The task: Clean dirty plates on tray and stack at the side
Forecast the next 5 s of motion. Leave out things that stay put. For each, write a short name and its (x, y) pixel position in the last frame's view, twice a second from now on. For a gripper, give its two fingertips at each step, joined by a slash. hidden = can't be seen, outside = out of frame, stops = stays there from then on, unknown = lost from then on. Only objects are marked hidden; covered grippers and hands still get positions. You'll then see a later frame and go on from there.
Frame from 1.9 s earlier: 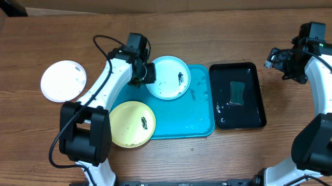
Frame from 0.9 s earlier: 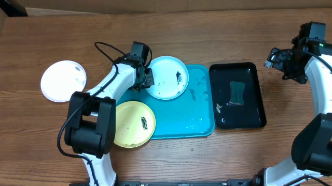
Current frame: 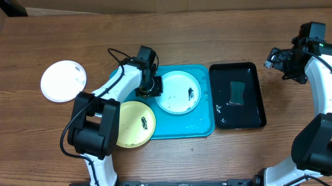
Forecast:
robot's left gripper: (155, 95)/(160, 94) (152, 95)/(159, 94) (151, 97)/(157, 97) (151, 97)/(157, 97) (149, 90)/(155, 90) (153, 88)/(156, 88) (153, 90)/(157, 89) (153, 90)/(157, 90) stops
robot's right gripper: (268, 65)/(292, 75) (268, 65)/(292, 75) (268, 65)/(292, 75) (268, 65)/(292, 75) (268, 65)/(292, 75) (268, 65)/(292, 75) (268, 65)/(292, 75) (268, 65)/(292, 75) (268, 65)/(292, 75) (268, 64)/(292, 75) (257, 65)/(279, 76)

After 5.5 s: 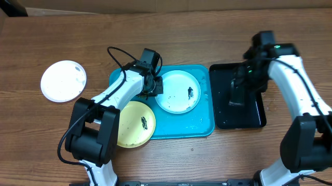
green sponge: (237, 93) (237, 93) (237, 93) (237, 92) (237, 91) (237, 90) (238, 91) (237, 91) (239, 90) (239, 87) (238, 82)
robot's right gripper: (232, 87)/(248, 89) (230, 91)/(244, 92) (231, 93)/(242, 94) (233, 93)/(239, 94) (238, 89)/(238, 89) (238, 89)/(238, 89) (238, 90)/(238, 90) (237, 91)/(237, 91) (239, 94)/(239, 94) (238, 91)/(238, 91) (241, 85)/(241, 85)

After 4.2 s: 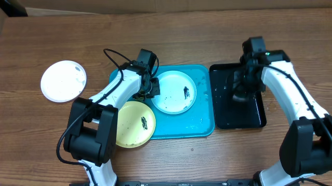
green sponge: (240, 90) (238, 85) (237, 80) (236, 83) (236, 84) (227, 81) (203, 78) (193, 89) (195, 92) (195, 93) (183, 95)
robot's left gripper: (151, 94)/(151, 94) (152, 94)/(152, 94) (154, 94)/(159, 93) (156, 95)/(157, 95) stops
robot's right gripper: (240, 88)/(240, 88) (238, 96)/(238, 96) (239, 76)/(239, 76) (236, 81)/(236, 81) (236, 94)/(236, 94) (230, 76)/(230, 76) (192, 80)/(192, 80) (194, 86)/(194, 86) (197, 90)/(197, 90) (195, 91)/(195, 91) (177, 94)/(177, 94)

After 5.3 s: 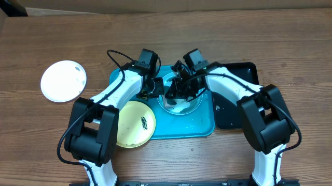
light blue plate: (180, 93) (181, 93) (181, 93) (181, 93) (181, 93) (181, 95) (178, 78) (196, 67) (219, 65) (236, 65) (240, 66)
green sponge: (171, 98) (213, 83) (239, 93) (239, 96) (238, 96) (238, 96) (238, 96) (238, 96) (238, 96) (238, 96) hidden
robot's left gripper: (157, 94)/(157, 94) (158, 94)/(158, 94) (158, 93)/(158, 93) (155, 94)/(160, 93) (157, 95)/(161, 95) (159, 96)/(159, 96) (155, 76)/(155, 76) (171, 61)/(171, 61) (195, 62)/(196, 62) (222, 63)/(222, 63) (226, 59)/(226, 59)
robot's right gripper: (168, 96)/(168, 96) (211, 82)/(211, 82) (240, 92)/(240, 92) (234, 88)/(253, 89) (271, 75)/(296, 85) (279, 75)/(304, 87) stops

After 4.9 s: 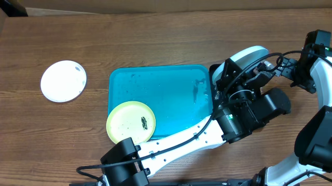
light blue plate: (241, 66) (239, 66) (239, 70) (217, 72) (159, 67) (101, 62) (71, 69) (54, 77) (63, 80) stops
robot's left gripper: (227, 59)/(227, 59) (226, 58)/(226, 59) (224, 61)/(224, 61) (213, 73)/(213, 73) (177, 60)/(177, 60) (85, 71)/(85, 71) (39, 92)/(39, 92) (41, 95)/(41, 94) (54, 96)/(65, 74) (106, 83)/(106, 82) (133, 98)/(133, 98)

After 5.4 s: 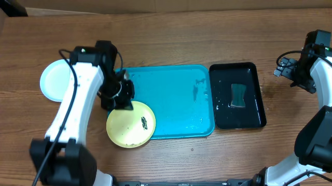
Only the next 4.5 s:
yellow plate: (131, 124) (131, 124) (131, 124) (131, 124) (131, 124) (131, 124) (133, 123) (140, 116) (150, 105) (158, 96)
robot's left gripper: (131, 110)/(131, 110) (116, 138)/(117, 136) (111, 137)/(121, 130) (100, 131)/(115, 121) (104, 142)/(118, 132) (108, 143)/(118, 135) (114, 141)/(117, 138) (126, 129)/(128, 128) (145, 113)/(150, 108) (136, 82)/(143, 80)

